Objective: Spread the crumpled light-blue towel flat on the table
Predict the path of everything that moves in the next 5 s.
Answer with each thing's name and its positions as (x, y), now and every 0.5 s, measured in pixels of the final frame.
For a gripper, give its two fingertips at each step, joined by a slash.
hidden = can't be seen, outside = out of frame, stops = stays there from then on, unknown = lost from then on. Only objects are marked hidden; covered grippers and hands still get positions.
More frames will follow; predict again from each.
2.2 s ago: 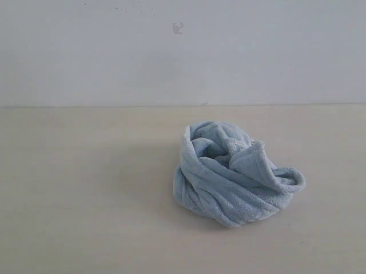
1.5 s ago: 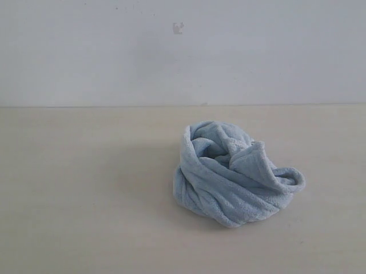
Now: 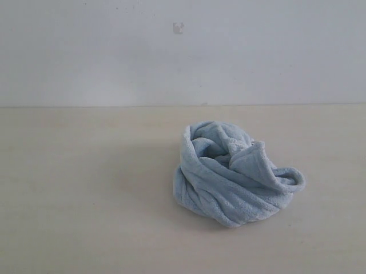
light-blue towel: (233, 176) (233, 176) (233, 176) (233, 176) (233, 176) (238, 182) (247, 191) (248, 197) (249, 203) (223, 213) (198, 223)
robot's right gripper: outside (359, 221)/(359, 221) (302, 148)/(302, 148) (251, 128)/(251, 128) (247, 158)/(271, 146) (246, 106)/(246, 105) (271, 124)/(272, 123) (289, 91)/(290, 90) (199, 195)/(199, 195) (115, 218)/(119, 211) (143, 196)/(162, 172)

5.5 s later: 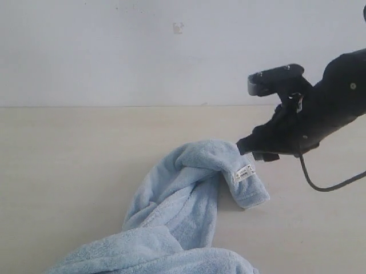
light-blue towel: (172, 233) (172, 233) (172, 233) (172, 233) (146, 219) (120, 205) (109, 200) (108, 201) (108, 200) (184, 204) (203, 206)
robot's left gripper: outside (185, 215)/(186, 218) (188, 235)/(195, 264) (195, 266)/outside (123, 104)/(126, 106) (14, 131)/(19, 133) (3, 105)/(56, 139) (97, 161)/(100, 163) (108, 155)/(111, 156) (108, 155)/(111, 156) (104, 149)/(108, 151)
robot's right gripper: (252, 157)/(278, 150) (276, 204)/(303, 193) (290, 242)/(318, 229) (286, 239)/(314, 227) (286, 239)/(314, 227) (279, 229)/(308, 220) (269, 228)/(298, 221) (225, 184)/(248, 176) (226, 194)/(227, 193) (339, 121)/(340, 121) (326, 156)/(356, 151)

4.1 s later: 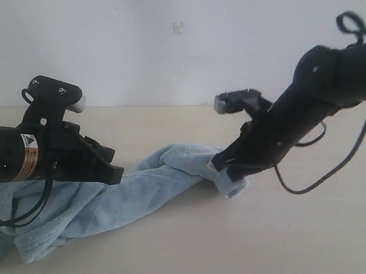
light-blue towel: (108, 200) (203, 205) (203, 207) (203, 207) (203, 207) (233, 172) (230, 205) (231, 206) (231, 207) (229, 211) (229, 209)
robot's left gripper: (108, 155)/(111, 156) (108, 155)/(111, 156) (98, 145)/(104, 149) (115, 156)/(137, 172) (115, 157)/(138, 173) (84, 110)/(111, 127) (91, 117)/(117, 134) (50, 89)/(80, 100) (72, 98)/(75, 99) (35, 93)/(38, 95) (98, 133)/(100, 134)
robot's right gripper: (229, 179)/(230, 178) (348, 138)/(350, 137) (327, 149)/(360, 143) (242, 149)/(269, 131) (229, 212)/(239, 202) (253, 109)/(254, 108) (234, 185)/(255, 165) (195, 138)/(221, 129) (184, 194)/(184, 194) (119, 232)/(119, 232) (269, 153)/(269, 153)

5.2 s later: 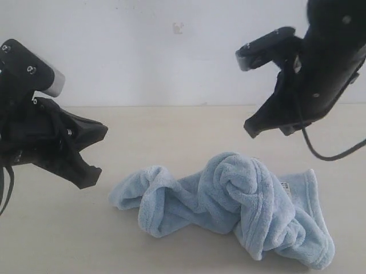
light-blue towel: (230, 207) (230, 207) (227, 197) (224, 187) (223, 186) (223, 186) (223, 186) (227, 183) (249, 179) (272, 208) (272, 208)
robot's left gripper: (103, 130)/(105, 132) (116, 140)/(119, 141) (118, 139)/(120, 140) (115, 137)/(118, 138) (115, 135)/(118, 136) (115, 134)/(118, 136) (116, 135)/(118, 136) (116, 135)/(118, 136) (116, 135)/(118, 136) (118, 136)/(120, 137) (139, 163)/(143, 166)
robot's right gripper: (285, 129)/(285, 129) (268, 238)/(268, 238) (248, 256)/(263, 243) (232, 190)/(249, 181) (252, 151)/(270, 145) (239, 186)/(257, 179) (241, 200)/(258, 193) (249, 185)/(249, 185) (323, 107)/(324, 106) (349, 163)/outside (321, 193)/(347, 193)

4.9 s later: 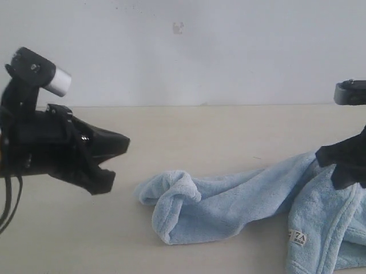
light-blue towel: (272, 208) (272, 208) (272, 208) (272, 208) (270, 205) (267, 198) (184, 183) (174, 187) (176, 183) (171, 198) (161, 204)
robot's left gripper: (127, 144)/(130, 146) (167, 194)/(187, 218) (162, 196)/(178, 224) (164, 202)/(181, 229) (164, 207)/(165, 209) (161, 181)/(162, 183) (34, 79)/(37, 80) outside outside outside outside
robot's right gripper: (333, 182)/(361, 180) (311, 261)/(337, 261) (306, 261)/(339, 259) (304, 265)/(337, 265) (303, 264)/(336, 264) (305, 242)/(306, 242) (340, 156)/(340, 156) outside outside outside (319, 136)/(320, 136)

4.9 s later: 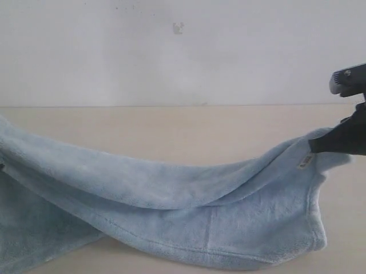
light-blue towel: (160, 203) (162, 209) (161, 211) (159, 210) (176, 187) (193, 178) (183, 212) (183, 229) (183, 240) stops
robot's left gripper: outside (25, 140)/(27, 142) (37, 159)/(40, 160) (57, 148)/(59, 149) (7, 93)/(10, 94) outside outside/(1, 134) (49, 164)/(51, 165) (46, 158)/(58, 164) (25, 132)/(62, 147) (17, 142)/(24, 144)
robot's right gripper: (336, 137)/(336, 137) (294, 143)/(312, 138) (325, 149)/(360, 144) (303, 246)/(335, 243) (286, 187)/(286, 187) outside outside (340, 177)/(341, 177) (355, 177)/outside (348, 171)/outside outside

